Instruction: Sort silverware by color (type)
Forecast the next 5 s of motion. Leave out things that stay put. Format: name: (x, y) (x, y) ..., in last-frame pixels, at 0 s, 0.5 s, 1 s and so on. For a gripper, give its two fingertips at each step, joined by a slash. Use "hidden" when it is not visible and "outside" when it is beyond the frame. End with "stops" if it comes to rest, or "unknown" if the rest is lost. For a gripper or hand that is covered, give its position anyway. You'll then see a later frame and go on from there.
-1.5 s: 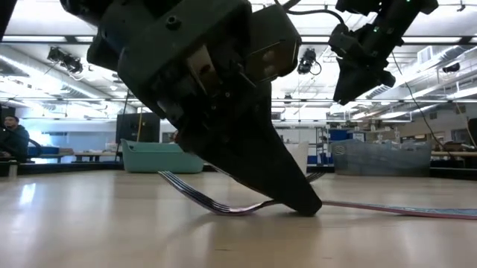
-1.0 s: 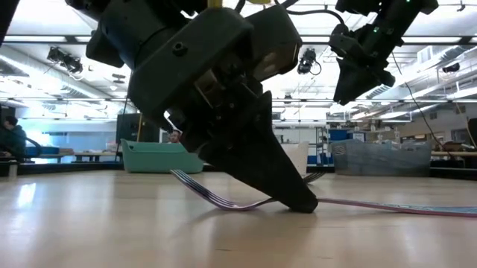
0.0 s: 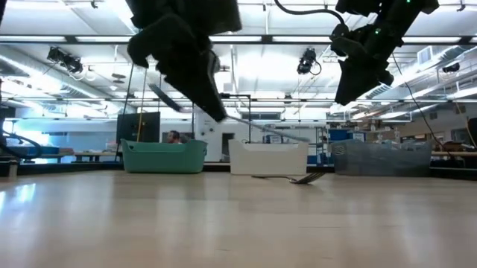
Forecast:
iridescent purple fork: (227, 117) (203, 120) (178, 122) hidden hidden hidden hidden hidden hidden hidden hidden
robot's left gripper: (223, 121)/(223, 121) (182, 101)/(182, 101) (165, 113)/(166, 113) (167, 146)/(167, 146) (165, 143)/(166, 144) (171, 122)/(173, 119) (191, 100)/(187, 92) (161, 71)/(150, 58) (141, 58)/(127, 43) (148, 60)/(135, 47) (151, 66)/(138, 56)
robot's right gripper: (336, 102)/(342, 104) (349, 118)/(354, 120) (347, 114)/(352, 118) (347, 111)/(352, 116) (341, 105)/(346, 112) (389, 73)/(392, 88) (443, 80)/(437, 99) outside outside outside outside

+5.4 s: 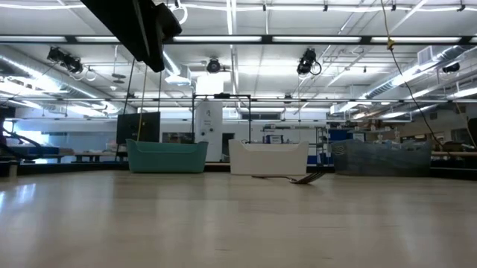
red-handled utensil: hidden hidden (450, 203) (450, 203) (450, 203) (450, 203) (450, 203) (450, 203) (450, 203) (445, 200) (437, 191)
robot's left gripper: (158, 69)/(146, 59) (159, 69)/(146, 59) (160, 68)/(147, 59) (161, 66)/(148, 56) (161, 66)/(148, 56) (161, 66)/(148, 56) (161, 66)/(148, 56) (161, 66)/(148, 56) (162, 65)/(149, 55) (165, 63)/(153, 53) (165, 63)/(153, 52)

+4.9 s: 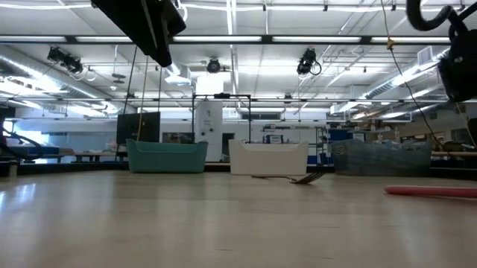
red-handled utensil: (438, 192) (432, 187) (363, 149) (294, 110) hidden hidden hidden hidden hidden hidden hidden
robot's left gripper: (165, 63)/(153, 52) (169, 64)/(157, 55) (175, 96)/(169, 95) (185, 105)/(180, 105) (192, 104)/(186, 103) (198, 105)/(192, 105) (227, 118)/(224, 120) (253, 149)/(246, 152) (282, 135)/(277, 141) (286, 146)/(280, 152) (293, 162)/(288, 166)
robot's right gripper: outside outside (395, 135)/(396, 135) (290, 109)/(290, 109) (272, 127)/(272, 127) (268, 130)/(270, 128) (274, 95)/(278, 92) (299, 61)/(303, 63) (292, 69)/(297, 72) stops

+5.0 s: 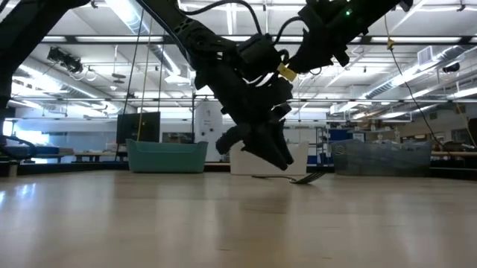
robot's left gripper: (293, 162)/(288, 166) (286, 175)/(281, 179) (280, 188)/(276, 191) (272, 200)/(272, 200) (281, 184)/(278, 187) (288, 178)/(285, 181) (281, 197)/(279, 200) (284, 186)/(284, 186) (281, 171)/(281, 171) (300, 162)/(299, 163) (324, 149)/(324, 153)
robot's right gripper: (289, 69)/(293, 71) (289, 69)/(293, 72) (289, 69)/(293, 72) (288, 68)/(293, 71) (288, 69)/(293, 72) (288, 68)/(292, 71) (288, 68)/(292, 71) (288, 69)/(292, 72) (288, 67)/(292, 70) (295, 47)/(298, 52) (298, 46)/(302, 50)

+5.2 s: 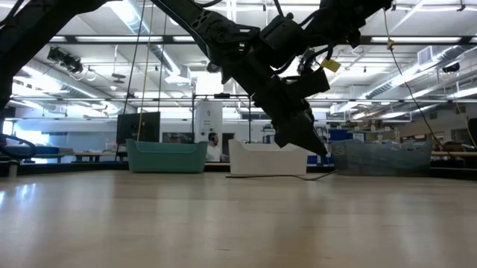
silver fork: (284, 176) (284, 176) (287, 176) (291, 176) (286, 176) (275, 176) stops
robot's left gripper: (327, 146)/(329, 150) (331, 158)/(333, 163) (331, 171)/(333, 176) (330, 167)/(333, 173) (307, 157)/(306, 161) (266, 147)/(264, 147) (250, 165)/(248, 163) (250, 169)/(247, 169) (245, 171)/(241, 171) (246, 171)/(242, 170) (250, 169)/(247, 169)
robot's right gripper: (298, 45)/(302, 50) (299, 47)/(302, 51) (298, 46)/(302, 50) (298, 45)/(301, 50) (299, 46)/(302, 50) (299, 47)/(302, 51) (319, 98)/(324, 100) (319, 128)/(326, 130) (324, 158)/(332, 162) (322, 164)/(330, 169) (315, 169)/(323, 175)

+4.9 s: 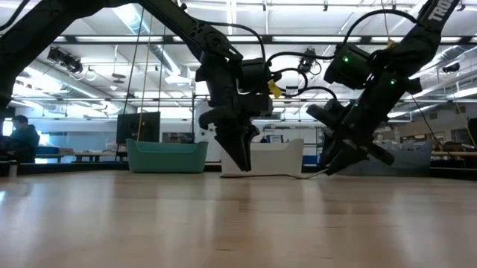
silver fork: (275, 176) (266, 173) (258, 170) (285, 153) (317, 129) (340, 114) (365, 114) (386, 116) (401, 123) (404, 129) (399, 130)
robot's left gripper: (249, 170)/(245, 170) (253, 169)/(250, 169) (246, 170)/(243, 171) (243, 150)/(240, 150) (243, 146)/(240, 146) (245, 145)/(242, 146) (254, 149)/(252, 148) (255, 156)/(254, 157) stops
robot's right gripper: (318, 168)/(326, 173) (310, 173)/(316, 177) (306, 166)/(307, 166) (332, 133)/(333, 133) (361, 109)/(361, 110) (387, 99)/(387, 99) (408, 86)/(408, 87) (424, 94)/(425, 94) (428, 97)/(430, 98) (421, 106)/(423, 106) (411, 110)/(416, 110)

